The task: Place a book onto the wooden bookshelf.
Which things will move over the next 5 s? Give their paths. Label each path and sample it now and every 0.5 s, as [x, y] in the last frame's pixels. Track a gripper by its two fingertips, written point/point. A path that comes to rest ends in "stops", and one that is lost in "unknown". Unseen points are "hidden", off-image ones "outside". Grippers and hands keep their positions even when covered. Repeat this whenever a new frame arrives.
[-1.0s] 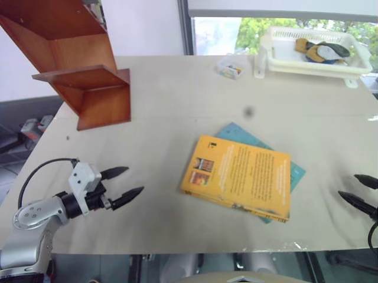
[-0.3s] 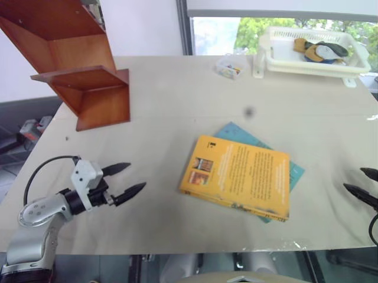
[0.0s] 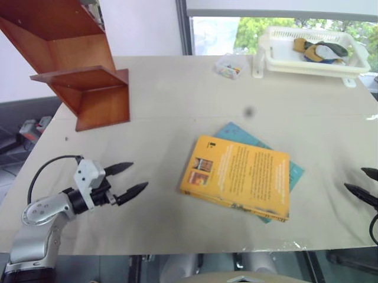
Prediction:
yellow book: [239, 176] [234, 176] [230, 175] [210, 179] [201, 180] [194, 183] [196, 182] [195, 182] [200, 181] [203, 180] [209, 161]
teal book: [248, 170] [244, 169] [240, 169] [225, 173] [219, 176] [213, 179] [216, 179] [215, 177] [220, 178] stops
left gripper: [133, 163]/[149, 182] [141, 166]/[151, 189] [144, 172]/[152, 196] [145, 173]/[153, 198] [142, 178]/[146, 208] [139, 177]/[141, 210] [131, 175]/[138, 202] [159, 199]/[162, 204] [173, 189]/[174, 201] [176, 174]/[177, 191] [185, 162]/[183, 169]
right gripper: [361, 169]/[344, 184] [350, 157]/[327, 170] [318, 156]/[296, 168] [289, 173]/[272, 189] [277, 174]/[264, 190] [263, 175]/[251, 192] [278, 172]/[262, 190] [307, 160]/[298, 186] [306, 181]/[307, 218] [321, 173]/[327, 216] [326, 164]/[333, 207]

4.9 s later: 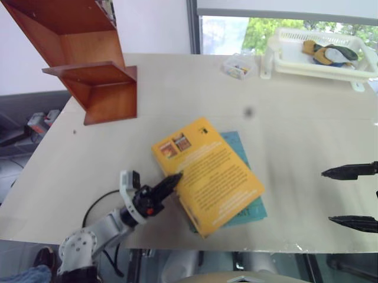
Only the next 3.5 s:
yellow book: [208, 175] [214, 109] [179, 82] [134, 65] [89, 47] [76, 48] [70, 50] [79, 53]
teal book: [223, 178] [223, 178] [221, 178] [219, 178] stops
left gripper: [182, 173]/[181, 183] [194, 117]/[189, 114] [164, 87]/[159, 87] [124, 64]/[121, 71] [84, 40]/[82, 55] [74, 42]/[71, 57] [66, 44]/[64, 59] [67, 37]/[67, 64]
right gripper: [321, 174]/[328, 218] [346, 122]/[353, 163] [350, 104]/[358, 140] [350, 95]/[357, 125] [349, 85]/[357, 110] [349, 81]/[360, 108] [349, 80]/[360, 108] [346, 83]/[357, 112]

